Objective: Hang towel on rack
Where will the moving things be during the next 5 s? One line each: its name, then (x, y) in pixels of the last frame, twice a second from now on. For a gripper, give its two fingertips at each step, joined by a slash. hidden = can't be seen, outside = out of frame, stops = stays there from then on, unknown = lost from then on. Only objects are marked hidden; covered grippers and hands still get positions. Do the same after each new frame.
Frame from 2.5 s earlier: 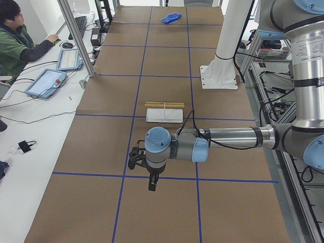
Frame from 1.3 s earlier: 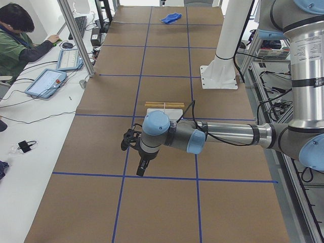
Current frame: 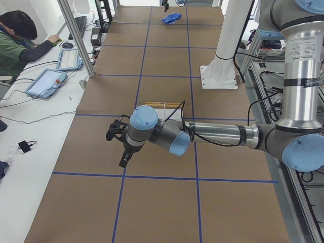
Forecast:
blue towel: (171, 18) (171, 18) (171, 18) (171, 18) (171, 18) (171, 18) (169, 18) (167, 18) (161, 19) (152, 20) (150, 29)
robot's left gripper: (123, 163)/(132, 147) (124, 164)/(133, 148) (126, 166)/(134, 149) (127, 166)/(135, 150) (127, 167)/(135, 150) (127, 167)/(135, 151) (127, 168)/(136, 151) (127, 167)/(135, 150) (125, 163)/(134, 147) (120, 144)/(129, 128) (126, 118)/(129, 102)
robot's right gripper: (165, 10)/(163, 4) (164, 16)/(162, 10) (167, 18)/(164, 13) (168, 21)/(165, 16) (167, 21)/(166, 18) (166, 20)/(166, 20) (165, 19)/(165, 19) (163, 12)/(163, 12) (156, 7)/(156, 7) (148, 7)/(148, 7) (145, 12)/(144, 12)

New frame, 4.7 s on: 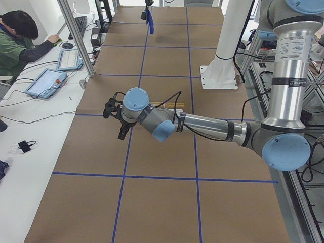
blue towel: (150, 21) (151, 33) (151, 45) (153, 53) (155, 56) (157, 59) (158, 61) (159, 62) stops
robot's left gripper: (122, 136)/(129, 120) (128, 110)/(128, 94) (134, 88)/(130, 73) (142, 75)/(138, 61) (150, 67)/(144, 55) (154, 63)/(148, 52) (156, 61)/(149, 50) (157, 59)/(149, 49) (155, 59)/(149, 50) (155, 58)/(150, 50) (153, 56)/(151, 53)
robot's right gripper: (147, 8)/(147, 8) (144, 16)/(144, 16) (146, 31)/(146, 31) (152, 42)/(152, 42) (157, 47)/(157, 47) (156, 49)/(156, 49) (155, 49)/(155, 49) (155, 51)/(155, 51) stops

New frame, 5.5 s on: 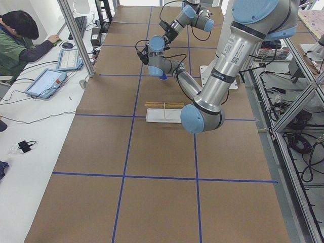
blue towel: (159, 64) (159, 71) (159, 77) (158, 85) (158, 94) (157, 102) (153, 106) (152, 108) stops
robot's left gripper: (152, 55)/(152, 55) (152, 55)/(152, 54) (154, 58)/(154, 58) (154, 72)/(154, 71) (153, 89)/(152, 89) (154, 103)/(154, 103) (151, 112)/(151, 111) (149, 124)/(148, 115) (134, 157)/(139, 140) (133, 176)/(140, 160) (140, 180)/(145, 162)
robot's right gripper: (156, 52)/(156, 52) (158, 51)/(156, 48) (154, 44)/(149, 38) (144, 36)/(142, 30) (142, 27)/(140, 20) (143, 22)/(140, 14) (143, 20)/(140, 13) (144, 18)/(141, 12) (146, 12)/(144, 5) (150, 4)/outside (154, 1)/outside

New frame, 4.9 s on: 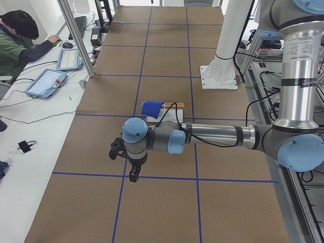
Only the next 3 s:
robot's left gripper: (138, 179)/(144, 161) (144, 181)/(148, 163) (149, 181)/(153, 163) stops
robot's right gripper: (154, 1)/outside (160, 1)/outside (160, 0)/outside outside (161, 0)/outside stops

